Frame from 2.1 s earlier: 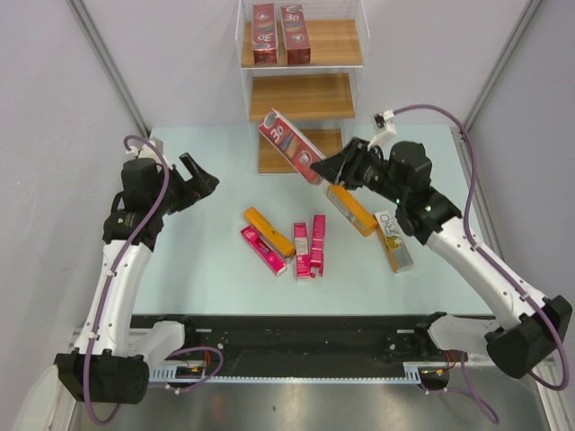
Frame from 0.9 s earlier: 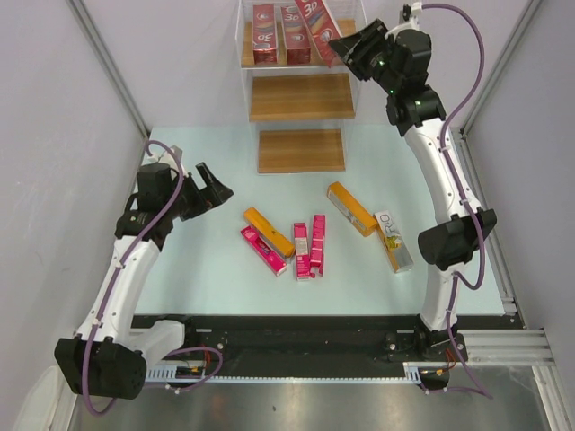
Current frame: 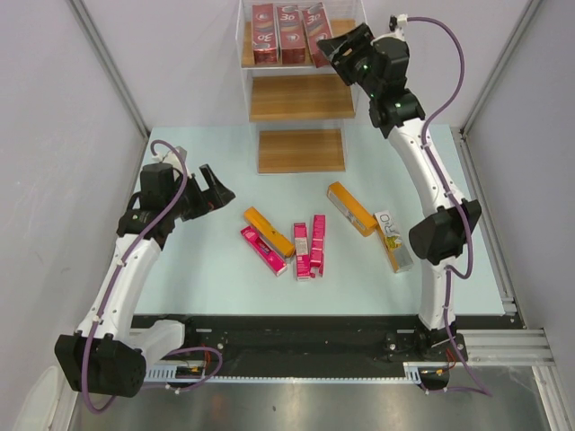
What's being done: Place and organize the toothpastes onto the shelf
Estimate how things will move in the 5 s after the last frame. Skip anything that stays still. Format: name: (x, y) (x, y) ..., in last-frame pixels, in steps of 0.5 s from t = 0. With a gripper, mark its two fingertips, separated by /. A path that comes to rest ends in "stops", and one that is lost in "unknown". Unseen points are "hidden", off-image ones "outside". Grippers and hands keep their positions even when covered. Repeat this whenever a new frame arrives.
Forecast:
robot's left gripper: (208, 205)/(233, 195) (208, 207)/(233, 197) (208, 207)/(233, 197) (208, 208)/(233, 198) (209, 211)/(234, 201) (213, 217)/(238, 208) (218, 215)/(242, 206) (219, 216)/(243, 207) stops
robot's right gripper: (318, 44)/(329, 58) (308, 45)/(327, 62) (314, 61)/(340, 75) (324, 61)/(330, 63) (314, 73)/(320, 75) (330, 141)/(347, 142) (333, 229)/(364, 226) (332, 224)/(363, 220) (363, 213)/(393, 216) (382, 240)/(411, 245) (385, 249)/(398, 252)

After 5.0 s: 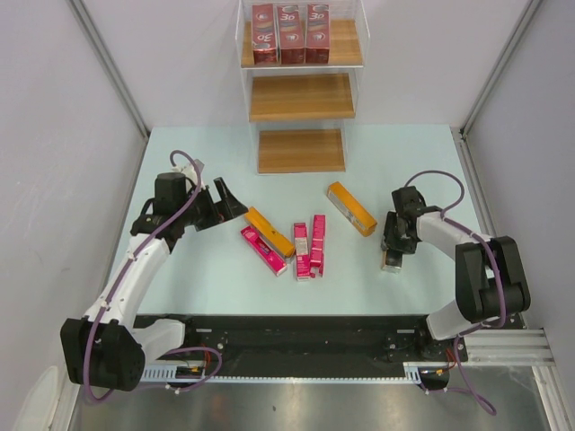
silver and orange toothpaste box: (393, 241) (389, 238) (324, 231) (290, 227) (288, 227) (282, 224) (253, 204) (236, 191) (232, 189) (235, 191) (259, 186)
robot's left gripper: (223, 218)/(246, 209) (225, 217)/(248, 208) (247, 210)/(265, 202) (264, 214)/(280, 207) (272, 214)/(283, 210) (275, 211)/(282, 207) (248, 194)/(251, 189) (220, 172)/(220, 168) (221, 173)/(220, 169) (222, 177)/(220, 168) (206, 178)/(218, 165)
robot's right gripper: (385, 249)/(398, 252) (381, 244)/(395, 246) (307, 236)/(321, 232) (282, 239)/(295, 233) (278, 244)/(291, 237) (274, 244)/(291, 235) (282, 215)/(304, 208) (274, 212)/(285, 216) (256, 218)/(259, 221) (256, 218)/(259, 220) (290, 197)/(294, 200)

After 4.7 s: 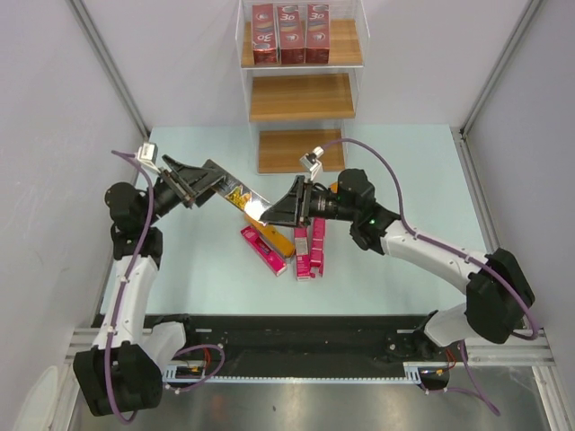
silver and orange toothpaste box: (237, 192) (271, 182) (288, 166) (284, 144) (280, 122) (278, 106) (273, 94) stops
robot's left gripper: (222, 181)/(223, 170) (188, 186)/(209, 171) (164, 197)/(197, 183) (165, 202)/(198, 190) (167, 209)/(200, 198) (168, 212)/(201, 202) (170, 212)/(203, 202) (172, 214)/(205, 205) (174, 216)/(206, 207) (177, 219)/(209, 210) (192, 216)/(221, 208)
robot's right gripper: (261, 216)/(265, 219) (306, 195)/(310, 197) (309, 202)/(315, 205) (298, 186)/(304, 189) (288, 153)/(293, 157) (282, 130)/(286, 136) (271, 108)/(275, 116) (271, 113)/(274, 122) (269, 116)/(279, 132) (276, 126)/(290, 140) (316, 177)/(342, 180)

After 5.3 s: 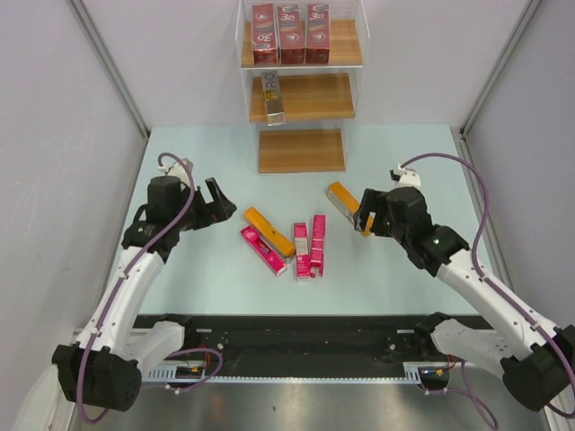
orange toothpaste box: (351, 208) (351, 208) (351, 208) (351, 208) (351, 208) (353, 204) (336, 186) (284, 180) (264, 195) (253, 209) (254, 202)
robot's left gripper: (208, 215)/(235, 206) (215, 212)/(241, 204) (217, 214)/(242, 205) (217, 214)/(243, 206) (217, 216)/(243, 207) (219, 216)/(244, 207) (228, 210)/(251, 203) (251, 203)/(264, 203) (256, 196)/(263, 206) (259, 198)/(260, 203) (260, 196)/(261, 198)
robot's right gripper: (355, 216)/(384, 219) (365, 224)/(396, 226) (362, 223)/(392, 225) (353, 217)/(381, 218) (352, 222)/(379, 223) (355, 223)/(366, 223) (340, 211)/(351, 211) (295, 210)/(299, 208) (283, 223)/(284, 220) (272, 239)/(273, 235) (273, 231)/(282, 221)

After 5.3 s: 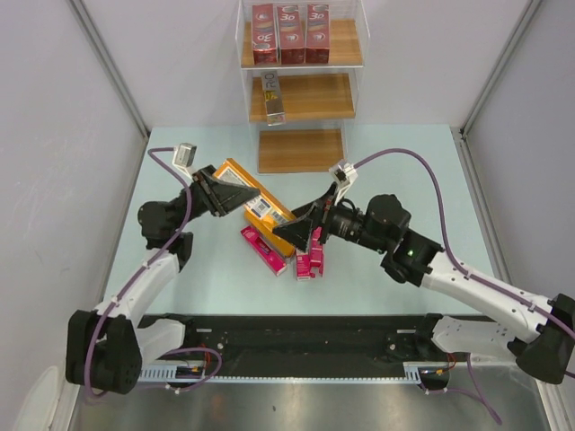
orange toothpaste box: (255, 198) (255, 190) (254, 191) (257, 191) (285, 178) (293, 162) (305, 125) (303, 110) (289, 94) (283, 90) (289, 94)
robot's left gripper: (260, 186)/(258, 188) (261, 180)/(256, 178) (260, 180)/(255, 178) (262, 182)/(251, 182) (209, 193)/(228, 175) (196, 205)/(219, 187) (198, 205)/(221, 188) (200, 205)/(223, 189) (199, 210)/(224, 195) (195, 212)/(220, 198) (195, 215)/(219, 200)
robot's right gripper: (273, 228)/(290, 213) (269, 230)/(288, 217) (276, 215)/(283, 210) (280, 212)/(286, 208) (301, 202)/(309, 200) (309, 190)/(317, 190) (319, 148)/(325, 152) (311, 122)/(316, 126) (292, 106)/(296, 112) (283, 105)/(288, 112) (289, 112)/(293, 119)

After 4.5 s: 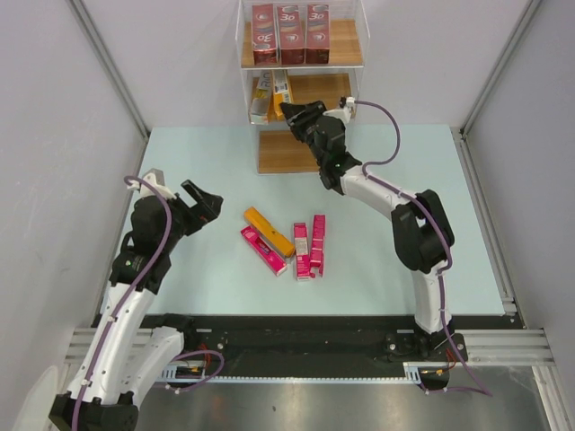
orange toothpaste box: (270, 233) (270, 233) (270, 233) (270, 233) (270, 233) (270, 233) (269, 233) (269, 233) (276, 222) (268, 214) (254, 208)
robot's left gripper: (195, 213)/(220, 198) (195, 216)/(219, 201) (195, 216)/(219, 201) (195, 217)/(220, 201) (197, 220)/(222, 205) (203, 220)/(227, 206) (204, 220)/(228, 207) (204, 220)/(228, 207) (204, 220)/(229, 208) (232, 204)/(251, 203) (245, 195)/(257, 203)
robot's right gripper: (284, 105)/(288, 112) (290, 112)/(293, 119) (282, 103)/(289, 117) (287, 121)/(305, 139) (288, 159)/(315, 166) (286, 226)/(314, 216) (271, 249)/(293, 235) (272, 247)/(284, 240) (278, 241)/(288, 237) (283, 206)/(290, 203) (269, 223)/(269, 220)

